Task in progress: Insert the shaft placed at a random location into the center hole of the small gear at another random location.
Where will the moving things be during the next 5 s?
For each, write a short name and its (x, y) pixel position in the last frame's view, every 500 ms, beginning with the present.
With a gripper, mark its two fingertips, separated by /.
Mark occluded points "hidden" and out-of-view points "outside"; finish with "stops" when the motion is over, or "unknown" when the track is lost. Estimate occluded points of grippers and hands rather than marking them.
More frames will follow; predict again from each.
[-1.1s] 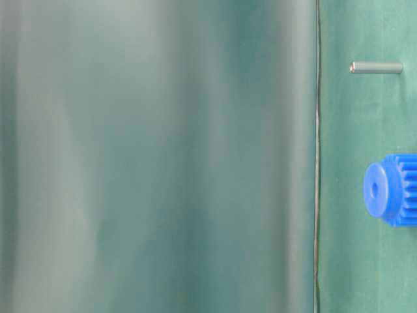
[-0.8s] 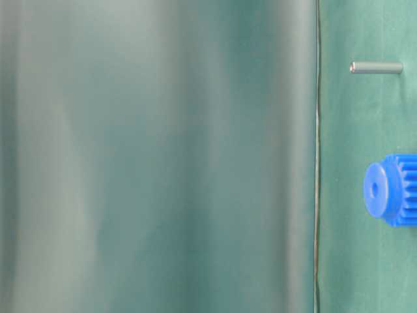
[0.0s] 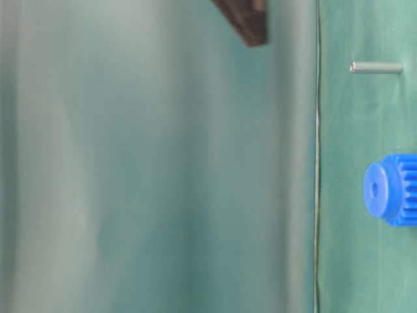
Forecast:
silver metal shaft: (377, 68) (377, 68) (376, 68) (366, 67) (322, 68) (318, 76) (321, 135) (325, 188) (333, 196) (344, 195) (341, 194)
black robot gripper: (260, 44)/(252, 45) (348, 71)/(329, 66) (358, 79)/(342, 73) (344, 77)/(338, 75) (299, 78)/(296, 76) (295, 86)/(291, 84) (296, 145)/(293, 142) (299, 199)/(296, 196) (307, 209)/(303, 206) (319, 210)/(315, 206) (316, 208)/(312, 205)

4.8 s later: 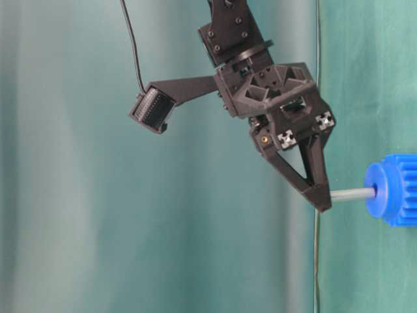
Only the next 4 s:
silver metal shaft: (350, 194) (333, 193) (354, 191) (376, 190) (391, 189) stops
black robot gripper: (324, 210)/(321, 207) (308, 206)/(305, 203) (331, 204)/(327, 201) (354, 202)/(349, 199) (367, 202)/(360, 197) (358, 206)/(344, 196) (342, 210)/(324, 195) (325, 198)/(310, 185) (300, 146)/(286, 139)

